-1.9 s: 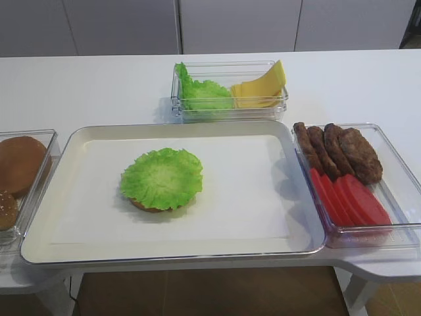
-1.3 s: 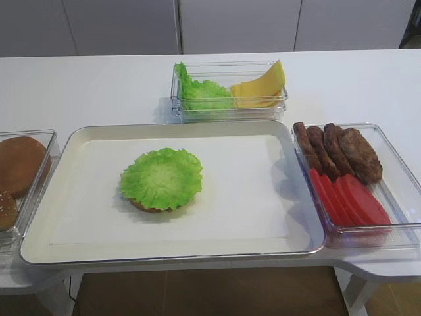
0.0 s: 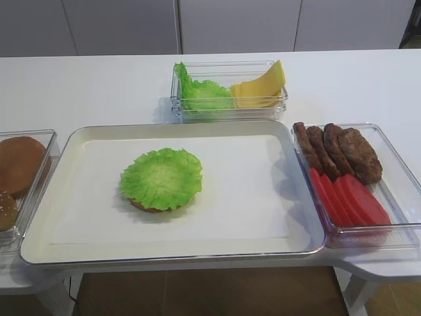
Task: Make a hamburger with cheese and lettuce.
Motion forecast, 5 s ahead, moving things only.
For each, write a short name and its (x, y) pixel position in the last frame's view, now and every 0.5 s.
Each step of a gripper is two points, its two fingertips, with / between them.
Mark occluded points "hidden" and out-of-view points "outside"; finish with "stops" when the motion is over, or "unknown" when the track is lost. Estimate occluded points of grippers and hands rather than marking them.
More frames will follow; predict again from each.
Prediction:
red tomato slice: (326, 198) (326, 198) (326, 198) (326, 198) (326, 198) (326, 198) (326, 198) (328, 199) (332, 199) (333, 198) (334, 164)
robot's right gripper: outside outside (420, 76)/outside (335, 119)/(361, 119) (302, 163)/(326, 157) (302, 177)/(326, 170) (296, 181)/(319, 174) (302, 181)/(317, 177) (312, 181)/(318, 179) (315, 180)/(319, 178) (322, 145)/(326, 144)

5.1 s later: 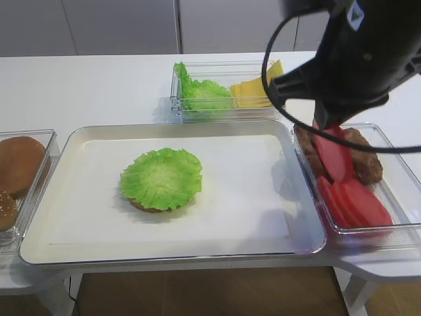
red tomato slice: (334, 152) (268, 138) (209, 130) (188, 148) (182, 154) (182, 155) (181, 156) (179, 158) (177, 159) (168, 171) (162, 180)
robot's right gripper: (320, 125)/(324, 124) (276, 68)/(281, 67) (188, 106)/(192, 104) (168, 128)/(171, 126) (161, 134)/(164, 132) (160, 132)/(163, 130) (161, 138)/(164, 135) (157, 141)/(164, 136) (152, 146)/(164, 137) (141, 157)/(160, 145) (139, 167)/(164, 152)

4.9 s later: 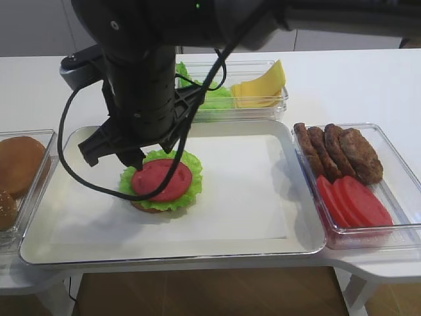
robot's right gripper: (136, 163)/(161, 149) (168, 142)/(193, 132) (287, 65)/(312, 63) (392, 79)/outside outside outside stops

